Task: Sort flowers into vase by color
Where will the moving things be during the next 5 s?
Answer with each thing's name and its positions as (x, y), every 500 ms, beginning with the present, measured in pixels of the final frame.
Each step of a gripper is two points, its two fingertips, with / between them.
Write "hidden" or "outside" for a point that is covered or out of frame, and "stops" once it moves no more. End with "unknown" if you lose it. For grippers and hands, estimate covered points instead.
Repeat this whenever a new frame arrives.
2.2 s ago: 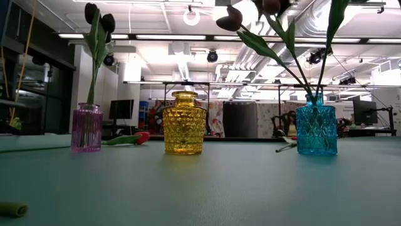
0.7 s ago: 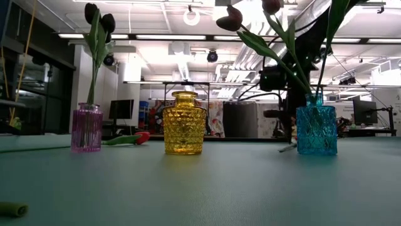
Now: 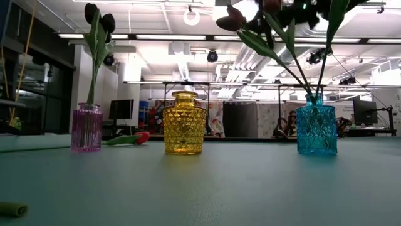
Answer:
red tulip: (266, 24) (233, 6) (192, 6) (182, 24) (181, 20) (181, 24) (179, 35) (176, 56) (171, 62) (169, 66) (169, 66)
robot's right gripper: (236, 30)/(236, 31) outside outside (180, 14)/(180, 14) (179, 2)/(179, 2) (177, 11)/(177, 11) (177, 10)/(177, 10) (169, 1)/(177, 11) outside outside outside/(212, 4)

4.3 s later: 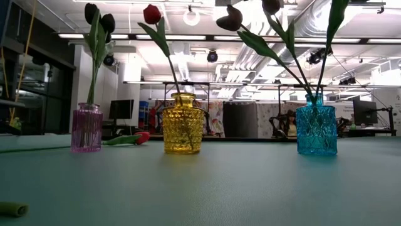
red tulip: (11, 209) (11, 209) (11, 209) (11, 209) (11, 209) (11, 209) (11, 209) (11, 209) (10, 209) (9, 207) (30, 192)
robot's right gripper: outside outside (203, 8)/(217, 21) (203, 17)/(215, 31) (201, 10)/(214, 29) outside/(210, 20) outside/(210, 20) (199, 4)/(211, 25) stops

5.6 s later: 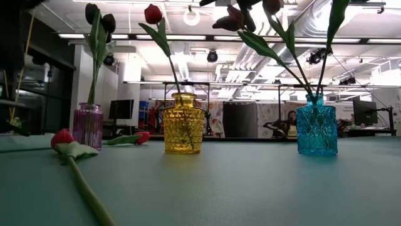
red tulip: (75, 163) (75, 163) (75, 163) (68, 164) (55, 154) hidden hidden hidden hidden (204, 41) (203, 66)
pink glass vase: (87, 128) (87, 128) (87, 128) (87, 128) (92, 128) (99, 128) stops
robot's left gripper: (16, 61)/(16, 61) (66, 115)/(99, 102) (63, 134)/(109, 126) (43, 163)/(86, 161) (75, 93)/(76, 93) outside outside outside (210, 6)/(210, 6) (209, 11)/(217, 4) outside
robot's right gripper: (199, 7)/(211, 27) (203, 16)/(215, 35) (203, 17)/(215, 36) (204, 18)/(215, 36) (204, 18)/(215, 36) outside outside outside stops

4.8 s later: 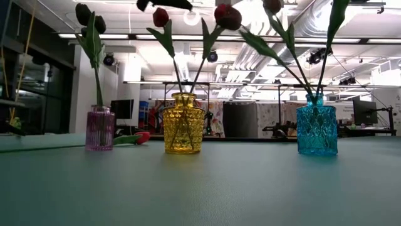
red tulip: (91, 144) (91, 144) (91, 144) (91, 144) (91, 144) (91, 144) (104, 136) (136, 111) (158, 67) (176, 26) (191, 5)
robot's left gripper: (193, 5)/outside outside (140, 46)/(153, 38) (126, 100)/(140, 97) (114, 123)/(129, 122) (119, 137)/(136, 136) (123, 143)/(127, 143) (156, 102)/(156, 102) (165, 50)/(165, 50) outside outside

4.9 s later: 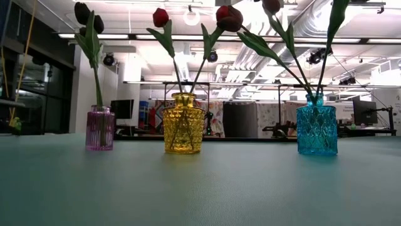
red tulip: (191, 3) (192, 13) (186, 20) (182, 29) (180, 35) (176, 33) (179, 54) (177, 56) (176, 61) (175, 65) (174, 65)
robot's left gripper: outside outside outside outside outside outside (179, 7)/outside (167, 22)/outside (139, 5)/outside outside (97, 34)/(97, 34)

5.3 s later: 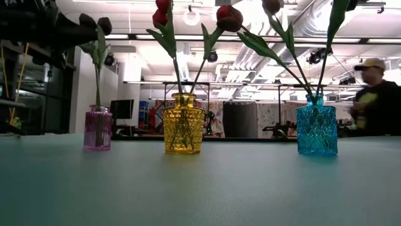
robot's left gripper: (98, 35)/(98, 35) (98, 36)/(98, 36) (98, 37)/(98, 37) (98, 37)/(98, 37) (98, 37)/(98, 37) (94, 47)/(94, 47) stops
robot's right gripper: outside outside (328, 17)/(328, 17) (326, 56)/(326, 56) stops

